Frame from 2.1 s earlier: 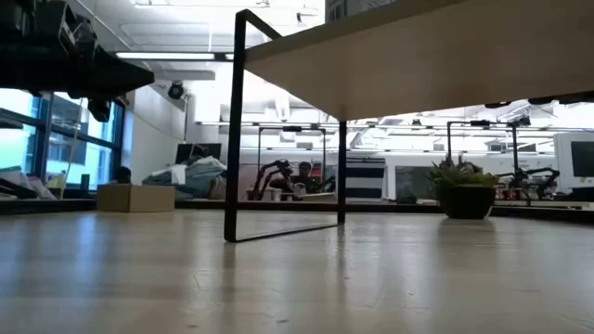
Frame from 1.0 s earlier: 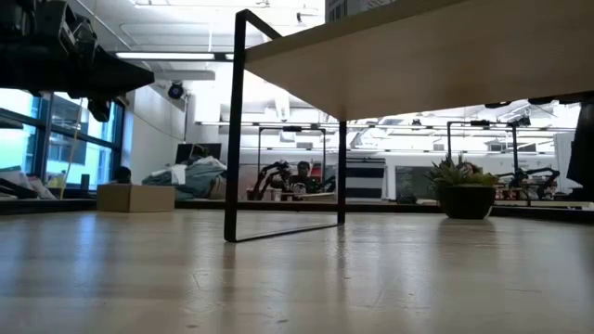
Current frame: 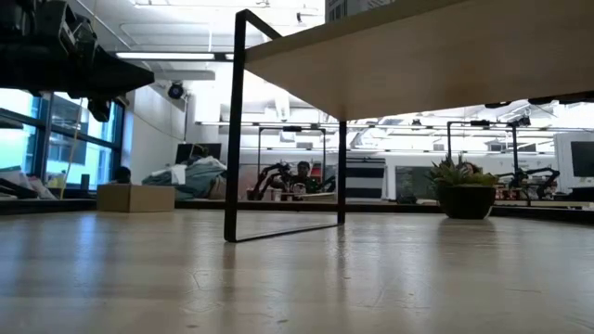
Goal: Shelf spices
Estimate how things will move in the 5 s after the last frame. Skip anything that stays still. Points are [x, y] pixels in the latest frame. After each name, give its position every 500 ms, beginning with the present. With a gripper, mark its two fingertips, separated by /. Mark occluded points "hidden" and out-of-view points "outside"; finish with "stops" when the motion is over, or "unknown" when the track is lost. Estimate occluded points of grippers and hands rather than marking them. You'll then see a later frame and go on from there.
robot's left gripper: [153, 77]/[153, 77] [153, 77]/[153, 77] [153, 77]/[153, 77] [153, 77]/[153, 77] [153, 77]/[153, 77] [153, 77]/[153, 77] [153, 55]/[153, 55] outside outside [213, 34]/[213, 34] [215, 43]/[215, 43]
robot's right gripper: [475, 75]/[475, 75] [475, 75]/[475, 75] [475, 75]/[475, 75] [475, 75]/[475, 75] outside outside outside outside outside outside outside

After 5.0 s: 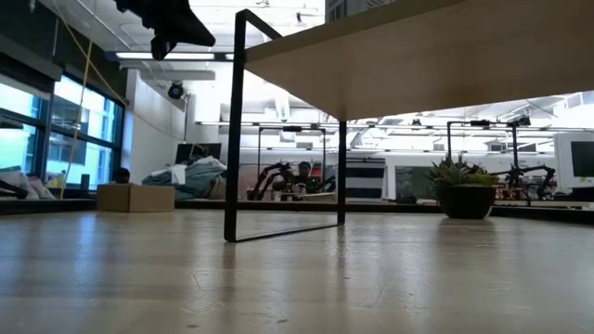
wooden shelf with black metal legs: [436, 93] [401, 93] [357, 93] [334, 96] [329, 107] [322, 119] [308, 125] [289, 126] stops
white-capped bottle with white label: [357, 6] [283, 6] [209, 4] [187, 8] [193, 23] [210, 45] [205, 58] [187, 56] stops
clear jar with orange contents: hidden hidden [238, 2] [231, 8] [236, 34] [252, 60] [242, 71] [226, 70] stops
green spice jar with black lid: hidden hidden hidden [268, 39] [270, 54] [271, 69] [262, 78] [249, 79] stops
brown canister with yellow lid: hidden hidden hidden [361, 5] [353, 20] [349, 43] [332, 56] [317, 56] stops
robot's left gripper: [215, 43]/[215, 43] [174, 85]/[174, 85] [125, 119]/[125, 119] [149, 110]/[149, 110] [170, 122]/[170, 122] [176, 126]/[176, 126] [177, 133]/[177, 133] [159, 121]/[159, 121] [155, 110]/[155, 110] [164, 65]/[165, 63] outside
robot's right gripper: outside outside outside [528, 87]/[528, 87] [479, 107]/[479, 107] [442, 115]/[442, 115] [427, 124]/[427, 124] [415, 127]/[415, 127] [433, 134]/[433, 134] [464, 101]/[464, 101] [482, 61]/[482, 61]

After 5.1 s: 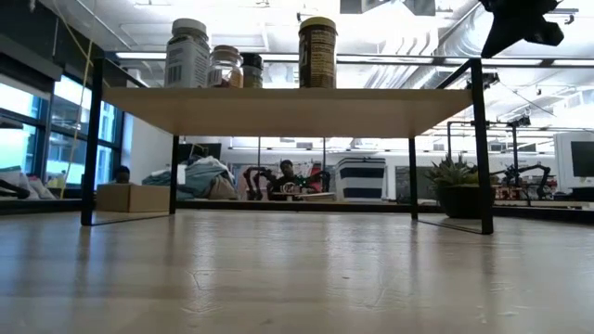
white-capped bottle with white label: [187, 56] [187, 56] [187, 56] [187, 56] [187, 56] [187, 55] [186, 54] [151, 71] [85, 104] [19, 137] [12, 148]
robot's left gripper: outside outside outside outside [192, 37]/[158, 23] [218, 57]/[181, 43] [211, 69]/[176, 55] [190, 40]/[174, 28] outside [24, 138]/outside [27, 153]/outside

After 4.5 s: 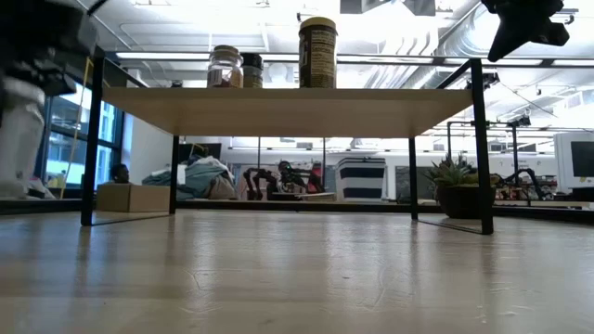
white-capped bottle with white label: [15, 139] [12, 149] [9, 159] [6, 169] stops
clear jar with orange contents: [226, 70] [226, 70] [226, 70] [226, 70] [227, 69] [200, 56] [77, 32] [9, 167] [2, 193] stops
robot's left gripper: [25, 144]/outside [29, 151]/outside [92, 55]/[50, 20] [230, 61]/[215, 46] [250, 91]/[224, 74] [241, 81]/[230, 74] [66, 8]/outside [41, 178]/outside [56, 150]/outside [216, 2]/outside [267, 34]/[257, 23]

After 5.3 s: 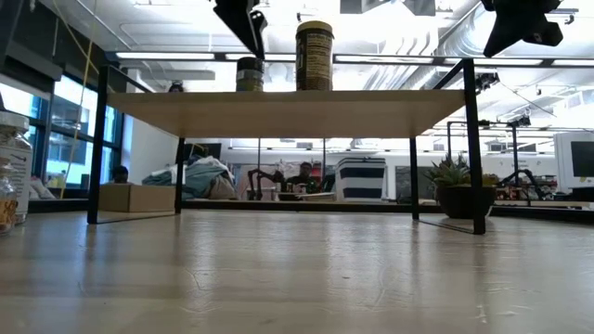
green spice jar with black lid: [250, 82] [250, 82] [249, 82] [248, 80] [181, 41] [92, 113] [75, 160] [75, 168] stops
robot's left gripper: [262, 61]/[254, 53] [262, 74]/[253, 65] [253, 91]/[243, 83] [257, 94]/[250, 89] outside [122, 111]/[72, 102] [139, 121]/[54, 103] [200, 36]/[164, 28] [308, 10]/[303, 0] [331, 20]/outside [325, 47]/[322, 29]
robot's right gripper: [485, 58]/[485, 58] [485, 59]/[485, 59] [485, 59]/[485, 59] [485, 59]/[485, 59] [485, 59]/[485, 59] [485, 58]/[485, 58] [487, 57]/[487, 57] [491, 51]/[491, 51] [495, 49]/[495, 49] [503, 41]/[503, 41] [493, 34]/[493, 34]

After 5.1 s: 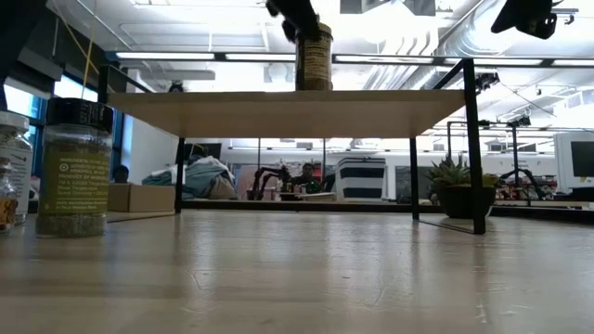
brown canister with yellow lid: [314, 59] [314, 59] [316, 60] [263, 17] [231, 45] [200, 74] [222, 88] [216, 110] [209, 167] [192, 167] [192, 167]
robot's left gripper: [322, 58]/[318, 40] [319, 76]/[314, 59] [322, 78]/[320, 67] [271, 17]/[262, 2] outside [232, 86]/[192, 74] [256, 94]/[216, 84] [257, 89]/[209, 75] [279, 101]/[252, 97] [285, 34]/[253, 12] outside
robot's right gripper: [493, 34]/[493, 34] [489, 37]/[489, 37] [489, 38]/[489, 38] [490, 36]/[490, 36] [484, 23]/[484, 23] [493, 20]/[493, 20] [496, 29]/[496, 29] [500, 30]/[500, 30] [500, 31]/[500, 31] [501, 31]/[501, 31] [490, 28]/[490, 28]

